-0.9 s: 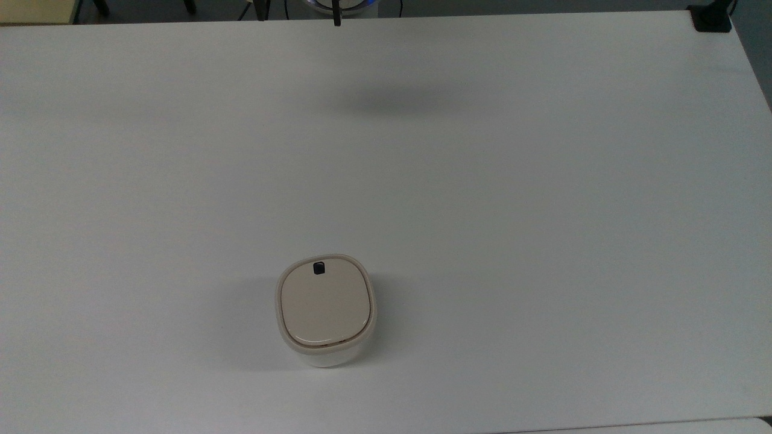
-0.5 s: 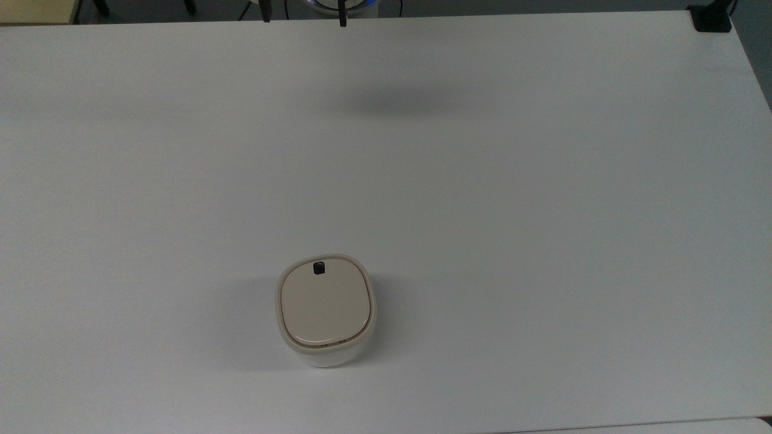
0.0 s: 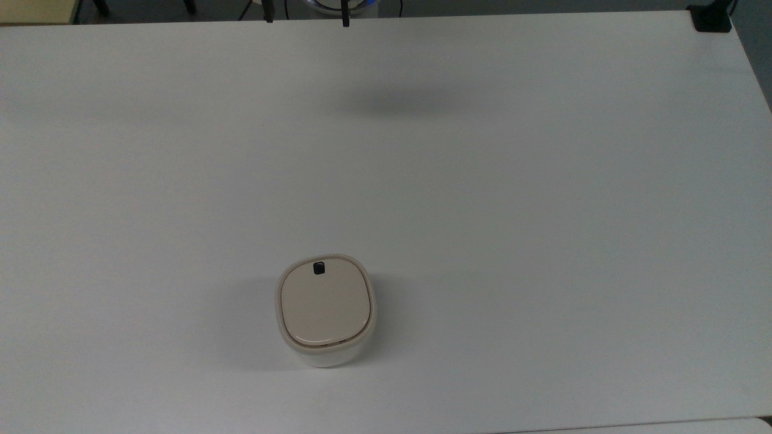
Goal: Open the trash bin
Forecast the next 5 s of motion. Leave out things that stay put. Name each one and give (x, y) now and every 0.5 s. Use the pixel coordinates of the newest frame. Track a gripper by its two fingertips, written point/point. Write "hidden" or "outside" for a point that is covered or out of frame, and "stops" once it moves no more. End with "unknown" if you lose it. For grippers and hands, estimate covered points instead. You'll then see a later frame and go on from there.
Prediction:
beige trash bin lid: (326, 301) (326, 301) (326, 301) (326, 301) (326, 301) (326, 301) (326, 301) (326, 302) (327, 304) (326, 307) (328, 327)
gripper: (276, 23)/(344, 27) (276, 23)/(344, 27) (275, 48)/(341, 48) (290, 133)/(310, 134) (290, 200)/(290, 201) (294, 235)/(294, 236) (319, 264)/(319, 264) (319, 272)/(320, 272) (320, 276)/(321, 276) (318, 277)/(319, 277) (287, 239)/(287, 240)

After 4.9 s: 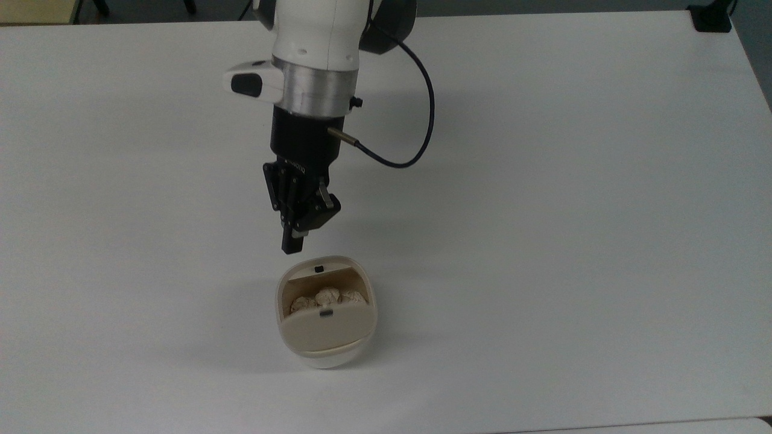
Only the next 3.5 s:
gripper: (292, 254)/(293, 255) (287, 196)/(287, 196) (322, 123)/(322, 123) (344, 59)/(346, 60) (300, 22)/(334, 23) (277, 19)/(344, 26) (280, 32)/(345, 39) (285, 17)/(352, 17)

